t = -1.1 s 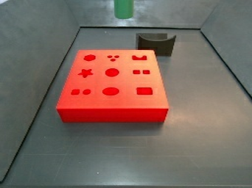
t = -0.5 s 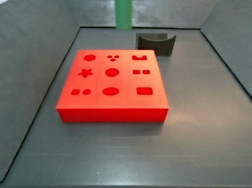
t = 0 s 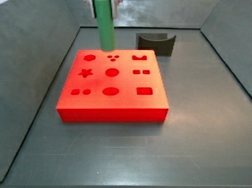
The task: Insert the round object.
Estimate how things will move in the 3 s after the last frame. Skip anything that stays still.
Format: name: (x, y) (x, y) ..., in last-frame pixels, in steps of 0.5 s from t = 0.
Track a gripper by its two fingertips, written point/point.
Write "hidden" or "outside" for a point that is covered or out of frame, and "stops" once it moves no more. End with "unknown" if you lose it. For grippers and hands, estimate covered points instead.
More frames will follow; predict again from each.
green cylinder: (105, 24) (108, 33) (111, 39) (112, 45) (112, 51) (108, 59) (112, 67)
gripper: (114, 18)/(96, 18) (116, 28)/(99, 29) (119, 34)/(102, 34) (117, 41)/(100, 41) (120, 48)/(104, 48) (112, 55)/(96, 54) (120, 66)/(105, 64)

